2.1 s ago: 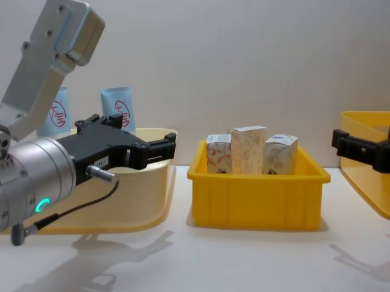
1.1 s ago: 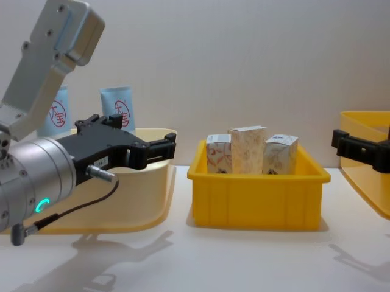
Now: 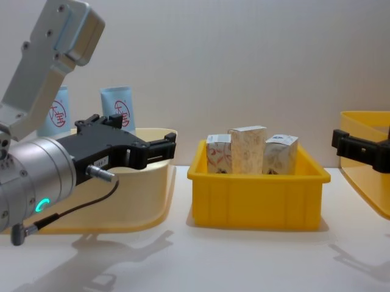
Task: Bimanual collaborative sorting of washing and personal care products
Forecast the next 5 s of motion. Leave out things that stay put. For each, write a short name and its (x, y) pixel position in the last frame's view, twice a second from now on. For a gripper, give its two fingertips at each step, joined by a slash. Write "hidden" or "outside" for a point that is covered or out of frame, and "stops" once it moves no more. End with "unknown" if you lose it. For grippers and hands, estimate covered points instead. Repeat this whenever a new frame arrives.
blue and white cleanser tube: (121, 142) (121, 142) (121, 142) (121, 142) (121, 142) (121, 142) (121, 142) (122, 128) (126, 106) (142, 70) (180, 53)
left gripper: (116, 119)/(171, 139) (101, 119)/(155, 134) (83, 122)/(136, 130) (85, 125)/(135, 130) (91, 127)/(138, 130) (99, 128)/(141, 130) (104, 128)/(136, 130) (107, 114)/(134, 115) (110, 91)/(136, 89) (125, 57)/(153, 51) (161, 40)/(190, 35)

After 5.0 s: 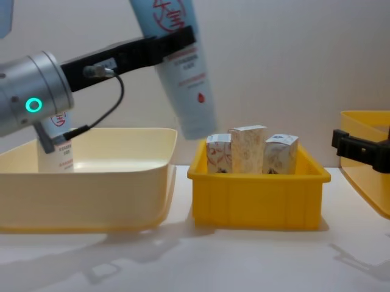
blue and white cleanser tube: (180, 53) (218, 74) (235, 85) (240, 89) (242, 90) (241, 90) (240, 91) (240, 93) (239, 93) (237, 94) (241, 92)
left gripper: (161, 40)/(190, 35) (205, 58)/(231, 54) (224, 69)/(250, 67) (230, 73)/(256, 71) (232, 74)/(258, 72) (232, 74)/(258, 72) (232, 74)/(257, 72) (232, 74)/(258, 72) (231, 74)/(257, 72) (230, 73)/(260, 73) (229, 71)/(268, 73)
right gripper: (338, 138)/(389, 131) (338, 138)/(389, 131) (338, 138)/(389, 131) (332, 132)/(385, 124) (315, 120)/(362, 111) (286, 122)/(326, 110) (252, 134)/(289, 119) (222, 142)/(259, 125) (212, 141)/(243, 128) (206, 141)/(233, 130) (210, 138)/(237, 127)

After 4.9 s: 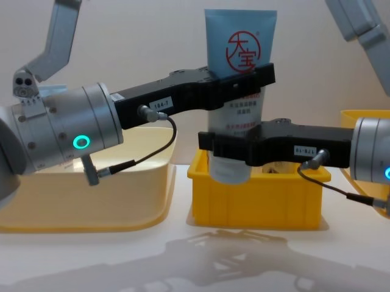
blue and white cleanser tube: (236, 94) (264, 82) (291, 69) (331, 49) (370, 29) hidden hidden hidden hidden hidden hidden
right gripper: (205, 141)/(232, 130) (230, 127)/(256, 118) (255, 113)/(281, 106) (299, 90)/(326, 86) (342, 68)/(371, 65) outside outside outside outside outside outside

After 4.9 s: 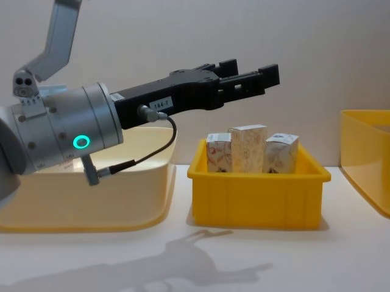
left gripper: (229, 68)/(272, 75) (229, 68)/(272, 75) (229, 68)/(272, 75) (225, 74)/(268, 82) (208, 91)/(253, 102) (183, 108)/(230, 122) (154, 117)/(204, 134) (125, 119)/(179, 138) (117, 119)/(172, 139) stops
right gripper: outside outside (389, 63)/(389, 61) (388, 66)/(389, 63) (377, 85)/(389, 80) (358, 113)/(389, 107) (341, 134)/(389, 128) (338, 138)/(389, 131) (338, 138)/(389, 131) (319, 143)/(370, 134) (297, 149)/(346, 137)

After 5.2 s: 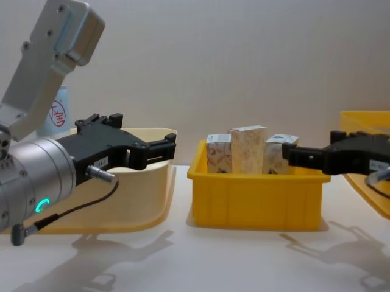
white patterned soap box with blue logo: (279, 170) (279, 170) (279, 170) (279, 170) (279, 170) (279, 170) (280, 170) (282, 170) (284, 161) (290, 138) (316, 84)
right gripper: (288, 151)/(336, 138) (269, 160)/(318, 150) (261, 155)/(311, 146) (257, 152)/(306, 145) (257, 152)/(306, 145) (257, 152)/(307, 145) (259, 151)/(306, 145) (265, 149)/(300, 144) (272, 141)/(296, 138) (278, 118)/(303, 115) (307, 64)/(333, 61)

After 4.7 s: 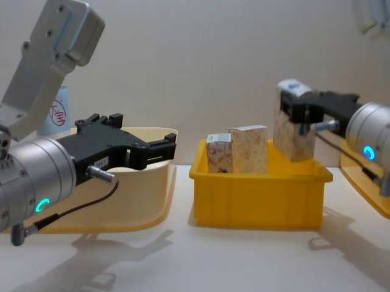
white patterned soap box with blue logo: (295, 120) (331, 59) (388, 27) hidden hidden hidden hidden hidden hidden hidden hidden
right gripper: (285, 100)/(310, 97) (321, 39)/(349, 36) (389, 3)/(389, 1) outside outside outside outside outside (389, 106)/(389, 103) (381, 99)/(389, 95) (373, 92)/(389, 88)

